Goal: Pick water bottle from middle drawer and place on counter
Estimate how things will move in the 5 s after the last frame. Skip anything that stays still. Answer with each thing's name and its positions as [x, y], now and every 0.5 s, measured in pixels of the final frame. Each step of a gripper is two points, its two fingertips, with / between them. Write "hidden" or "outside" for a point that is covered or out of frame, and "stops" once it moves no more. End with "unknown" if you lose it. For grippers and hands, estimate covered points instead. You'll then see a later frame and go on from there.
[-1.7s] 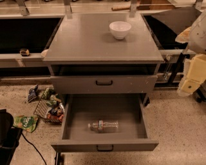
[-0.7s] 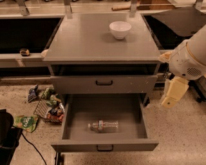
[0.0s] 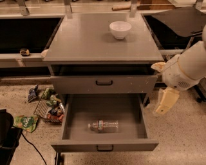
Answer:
robot gripper with yellow fingers: [151, 67]/[157, 113] [141, 75]/[145, 117] [137, 78]/[141, 118] [135, 81]/[139, 120] [129, 90]/[132, 125] [118, 99]/[119, 130] [112, 102]/[113, 132] [108, 103]/[110, 132] [103, 105]/[106, 134] [100, 107]/[103, 135] [97, 112]/[100, 133]

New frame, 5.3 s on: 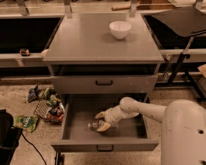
clear plastic water bottle: [104, 125] [102, 125] [101, 124] [103, 122] [109, 118] [118, 115] [118, 115] [127, 104] [136, 93] [137, 84] [139, 74]
robot gripper with yellow fingers: [95, 118]/[97, 130] [94, 118]/[96, 129] [93, 119]/[95, 129] [95, 117]/[97, 127] [101, 113]/[102, 124] [108, 110]/[110, 121] [109, 110]/[110, 121] [117, 98]/[118, 111] [124, 86]/[126, 100] [125, 77]/[127, 91] [125, 67]/[128, 82]

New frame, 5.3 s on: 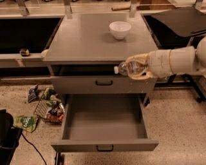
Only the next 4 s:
clear plastic water bottle: [140, 68] [133, 48] [129, 41] [122, 40] [118, 40] [117, 40] [116, 40] [115, 42] [115, 45]
robot gripper with yellow fingers: [126, 61]/[129, 76] [120, 40]/[124, 57] [117, 34]/[121, 51] [112, 34]/[114, 49] [109, 34]/[110, 47] [109, 33]/[109, 46] [108, 33]/[109, 45] [111, 29]/[110, 51] [114, 25]/[111, 56]

